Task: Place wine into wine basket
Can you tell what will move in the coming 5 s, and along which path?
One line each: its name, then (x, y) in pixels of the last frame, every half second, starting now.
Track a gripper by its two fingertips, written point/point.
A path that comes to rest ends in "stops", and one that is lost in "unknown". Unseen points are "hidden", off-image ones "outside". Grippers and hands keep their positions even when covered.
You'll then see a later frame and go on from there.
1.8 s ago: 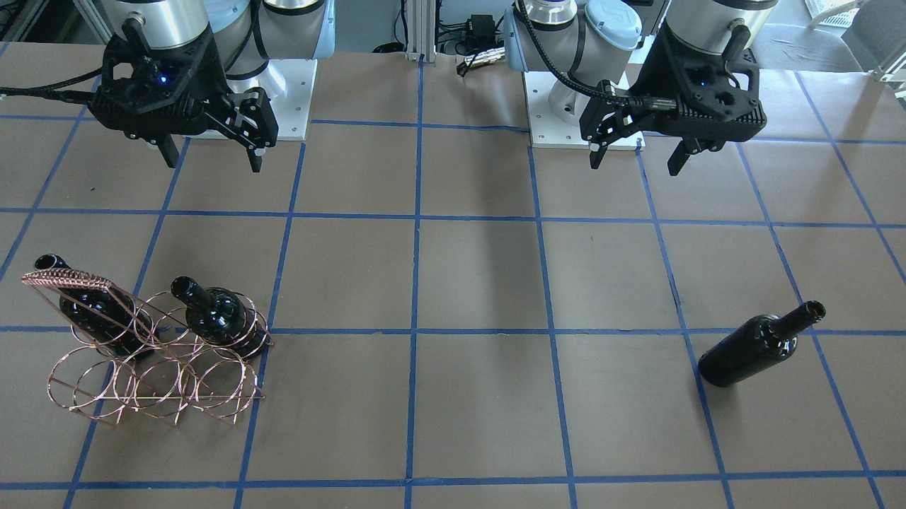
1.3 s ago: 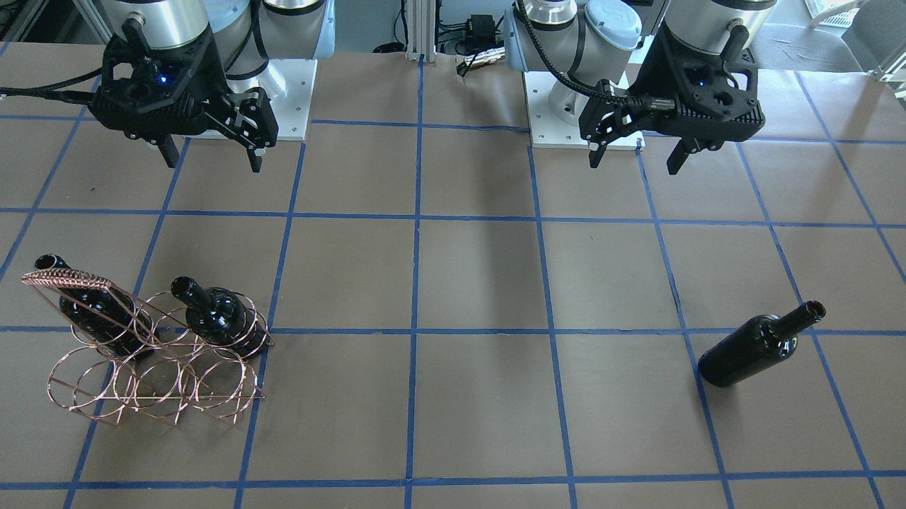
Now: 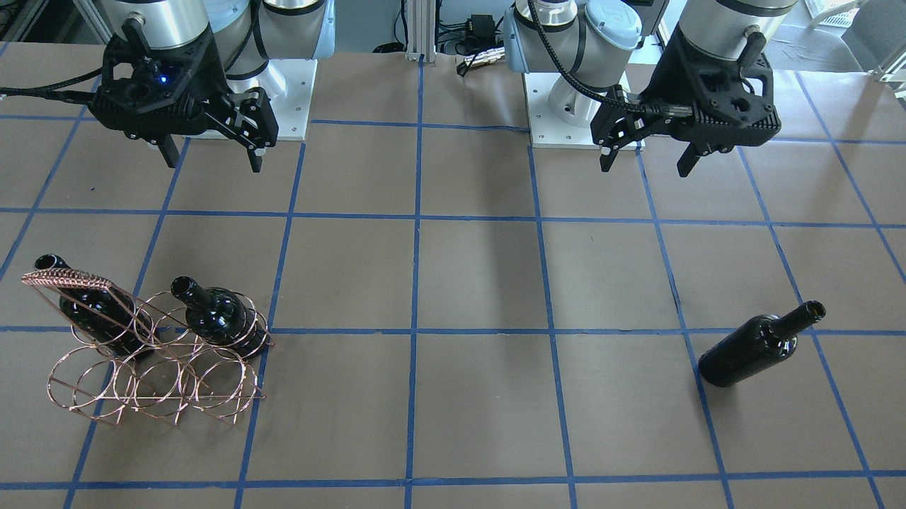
robot's left gripper: (676, 173)/(605, 168) (680, 174)/(609, 169) (741, 181)/(671, 177) (835, 212)/(764, 206) (854, 276)/(785, 268) (841, 312)/(776, 302) (828, 327)/(768, 318) (813, 329)/(765, 322) (812, 327)/(769, 320) (807, 326)/(773, 321) (803, 328)/(773, 323)

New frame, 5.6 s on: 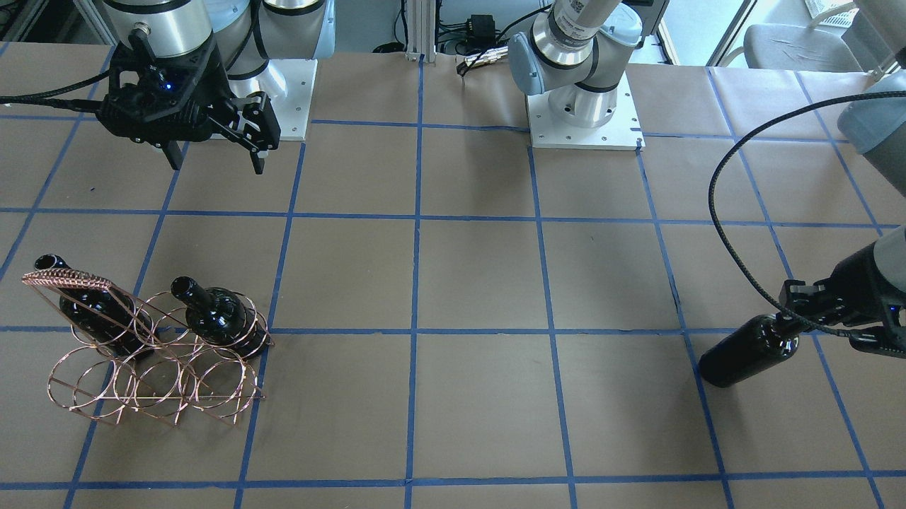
dark wine bottle: (753, 348) (699, 328) (633, 302) (541, 260) (455, 221) (451, 222) (446, 222) stops
robot's left gripper: (805, 322)/(782, 319) (771, 301)/(747, 298) (659, 269)/(636, 268) (523, 212)/(501, 210) (470, 188)/(450, 185) (460, 186)/(441, 183) (456, 189)/(437, 186) (456, 191)/(436, 188) (480, 186)/(425, 179) (523, 176)/(457, 171) (633, 198)/(564, 199)

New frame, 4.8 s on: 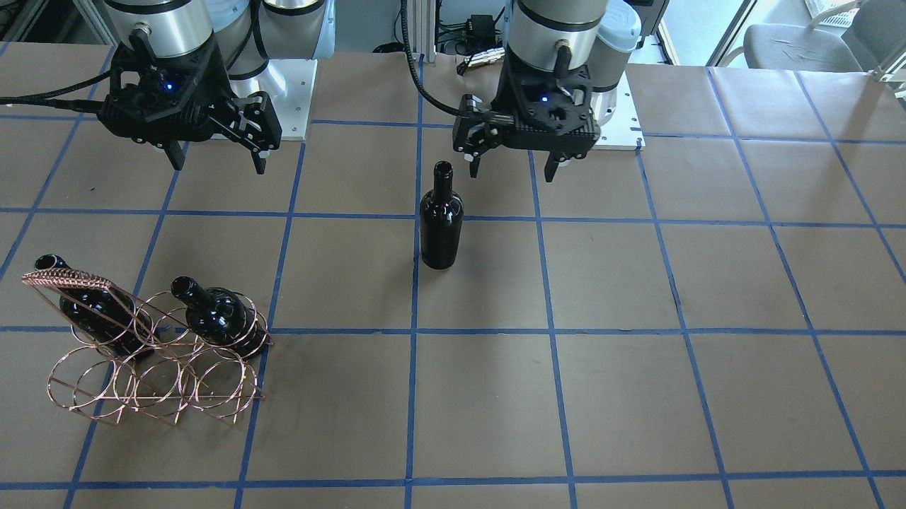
robot's left gripper: (585, 189)/(515, 187) (667, 202)/(599, 206) (698, 202)/(631, 209) (708, 195)/(643, 204) (700, 193)/(637, 202) (700, 191)/(637, 200) (699, 188)/(634, 196) (705, 188)/(639, 194) (707, 186)/(641, 191) stops
robot's right gripper: (258, 172)/(183, 168) (259, 172)/(183, 168) (259, 172)/(183, 168) (260, 172)/(184, 168) (260, 173)/(184, 168) (268, 178)/(191, 172) (409, 180)/(340, 171) (468, 173)/(410, 161) (472, 174)/(420, 163) (456, 178)/(433, 174) (456, 180)/(433, 175)

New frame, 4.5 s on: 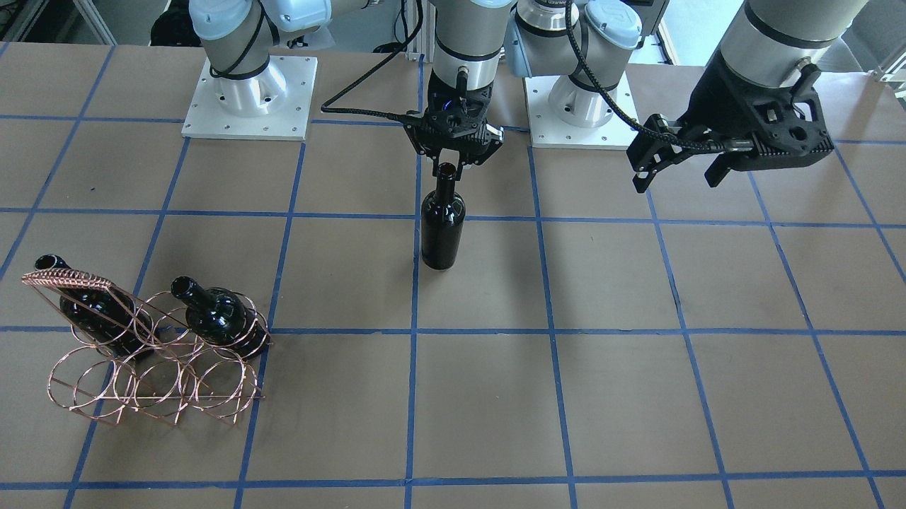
dark wine bottle: (442, 223) (442, 223) (442, 223) (436, 223) (423, 223) (384, 220) (257, 207) (179, 229) (123, 257) (135, 276) (147, 295)
robot's left gripper: (705, 183)/(639, 189) (702, 182)/(636, 187) (700, 181)/(634, 186) (698, 181)/(632, 185) (693, 179)/(627, 182) (688, 176)/(621, 179) (687, 175)/(621, 178) (686, 172)/(620, 175) (686, 169)/(620, 173) (687, 164)/(620, 166) (689, 162)/(622, 165)
robot's right gripper: (456, 178)/(433, 174) (456, 180)/(433, 175) (466, 184)/(417, 175) (453, 190)/(418, 185) (445, 191)/(425, 188) (402, 184)/(380, 181) (258, 165)/(233, 164) (121, 171)/(91, 170) (82, 223)/(51, 222) (96, 250)/(66, 251) (120, 269)/(92, 270)

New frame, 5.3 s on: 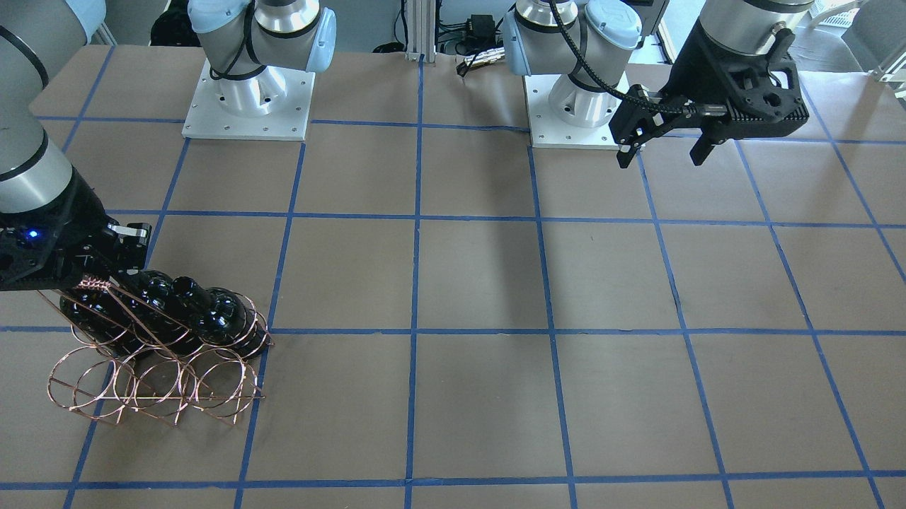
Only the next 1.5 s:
robot's right gripper: (130, 280)/(104, 281) (134, 256)/(66, 257) (169, 176)/(83, 170) (251, 160)/(172, 152)

